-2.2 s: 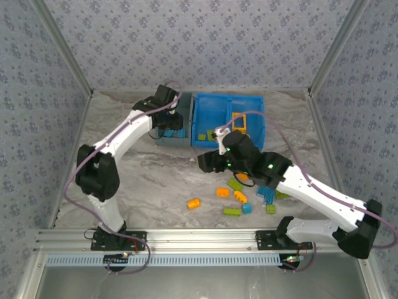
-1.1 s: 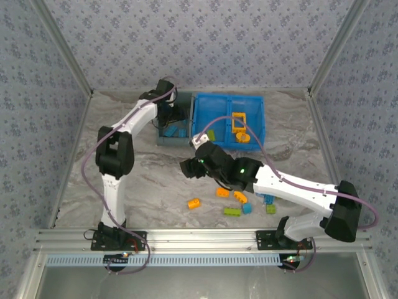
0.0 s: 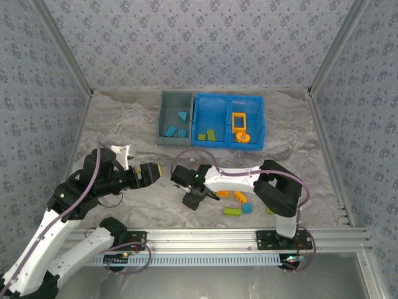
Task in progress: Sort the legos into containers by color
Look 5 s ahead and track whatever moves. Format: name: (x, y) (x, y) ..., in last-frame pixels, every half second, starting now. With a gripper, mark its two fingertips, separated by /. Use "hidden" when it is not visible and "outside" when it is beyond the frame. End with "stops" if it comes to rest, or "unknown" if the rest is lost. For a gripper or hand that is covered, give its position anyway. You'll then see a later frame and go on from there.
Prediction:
robot's left gripper: (146, 174)/(161, 170) (146, 172)/(161, 169) (167, 168)/(181, 165) (215, 169)/(230, 172) (216, 167)/(232, 170) (210, 168)/(227, 172) (215, 179)/(229, 185) (225, 203)/(232, 221) (231, 208)/(235, 222) (231, 212)/(232, 217) (217, 166)/(221, 170)
robot's right gripper: (193, 202)/(202, 188) (192, 197)/(197, 191) (218, 159)/(225, 156) (249, 128)/(255, 128) (247, 128)/(256, 127) (243, 118)/(255, 117) (258, 142)/(272, 143) (253, 175)/(271, 177) (259, 170)/(276, 173) (260, 171)/(276, 174) (253, 169)/(268, 172)

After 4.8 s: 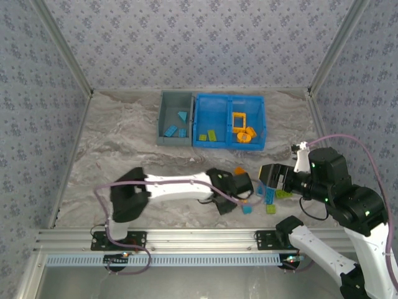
robot's left gripper: (225, 201)/(227, 206) (207, 138)/(212, 140) (206, 130)/(210, 131) (202, 132)/(213, 135) (202, 108)/(217, 110) (167, 164)/(181, 167) (152, 174)/(165, 176) (154, 175)/(167, 177) (168, 174)/(180, 176) (204, 163)/(216, 166) (212, 164)/(224, 168)
robot's right gripper: (260, 171)/(276, 174) (231, 170)/(247, 168) (224, 165)/(239, 162) (229, 166)/(245, 164) (244, 164)/(261, 164) (220, 194)/(236, 184) (218, 198)/(228, 185) (219, 196)/(225, 188) (222, 174)/(229, 170) (246, 127)/(253, 127) (244, 118)/(252, 117)

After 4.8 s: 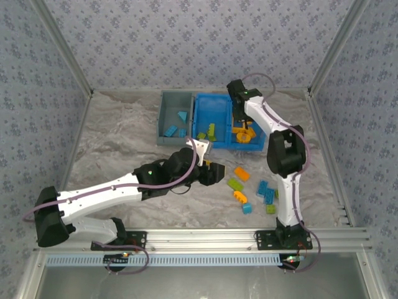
robot's left gripper: (211, 164)/(224, 168) (213, 164)/(225, 167) (218, 170)/(230, 169) (228, 185)/(242, 180) (235, 206)/(253, 204) (239, 210)/(254, 208) (243, 210)/(249, 209) (246, 188)/(254, 187) (188, 134)/(195, 131) (169, 121)/(175, 119) (168, 118)/(175, 116)
robot's right gripper: (245, 118)/(252, 117) (242, 119)/(254, 117) (245, 110)/(260, 109) (262, 158)/(278, 156) (267, 154)/(284, 152) (269, 156)/(286, 154) (269, 156)/(286, 155) (270, 154)/(287, 151) (234, 160)/(246, 155) (202, 160)/(218, 153) (196, 153)/(212, 147)

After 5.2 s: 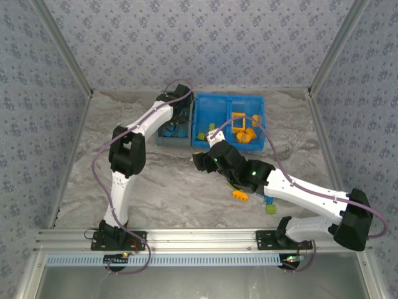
long narrow green brick: (211, 130) (211, 130) (211, 130) (211, 130) (211, 130) (211, 130) (211, 130) (212, 130) (215, 132) (218, 134) (220, 135)
rectangular green brick: (235, 184) (235, 184) (235, 184) (235, 185) (235, 185) (228, 170) (209, 128) (207, 123) (210, 122) (214, 121) (215, 120)
robot's left gripper: (166, 121)/(176, 119) (169, 106)/(183, 103) (176, 148)/(190, 148) (175, 171)/(188, 171) (177, 171)/(190, 171) (178, 170)/(191, 170) (176, 168)/(189, 168) (176, 168)/(189, 168) (176, 168)/(189, 168) (178, 170)/(191, 169) (182, 169)/(194, 168)
robot's right gripper: (197, 153)/(214, 147) (223, 159)/(240, 157) (228, 181)/(243, 179) (226, 184)/(238, 181) (229, 187)/(239, 182) (222, 168)/(228, 165) (205, 120)/(212, 120) (205, 120)/(210, 120) (212, 118)/(218, 118) (209, 118)/(220, 117) (213, 98)/(226, 97)

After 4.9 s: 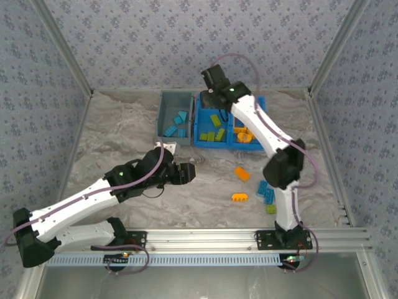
long blue brick: (262, 188) (262, 188) (262, 188) (262, 188) (258, 180) (249, 167) (241, 154) (175, 131) (172, 118) stops
robot's left gripper: (180, 170)/(193, 170) (215, 172)/(228, 174) (261, 181)/(274, 188) (255, 180)/(268, 186) (259, 182)/(267, 185) (257, 181)/(263, 183) (242, 145)/(249, 146) (172, 123)/(178, 122) (170, 110)/(176, 110) (166, 111)/(176, 112) (172, 102)/(189, 102)
robot's right gripper: (207, 100)/(220, 99) (257, 133)/(272, 136) (303, 163)/(323, 172) (310, 172)/(329, 181) (303, 174)/(320, 183) (298, 173)/(315, 181) (275, 162)/(290, 167) (221, 164)/(236, 161) (198, 158)/(213, 153) (212, 164)/(228, 162) (234, 174)/(254, 172)

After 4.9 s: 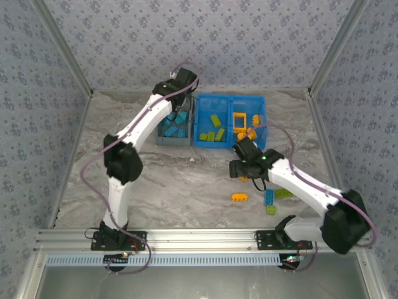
rectangular orange brick: (242, 174) (242, 174) (243, 174) (246, 136) (248, 119) stops
robot's left gripper: (169, 103)/(183, 103) (186, 145)/(203, 147) (192, 173)/(207, 177) (199, 171)/(215, 175) (212, 165)/(228, 171) (224, 159)/(240, 167) (233, 160)/(249, 168) (260, 180)/(275, 189) (261, 194)/(276, 202) (262, 196)/(273, 203) (261, 193)/(268, 197)
robot's right gripper: (235, 171)/(254, 170) (233, 176)/(250, 171) (239, 176)/(246, 174) (245, 132)/(253, 132) (247, 113)/(254, 114) (243, 113)/(255, 114) (253, 98)/(267, 99) (295, 139)/(316, 146) (306, 160)/(328, 168) (304, 161)/(325, 169) (300, 162)/(320, 169)

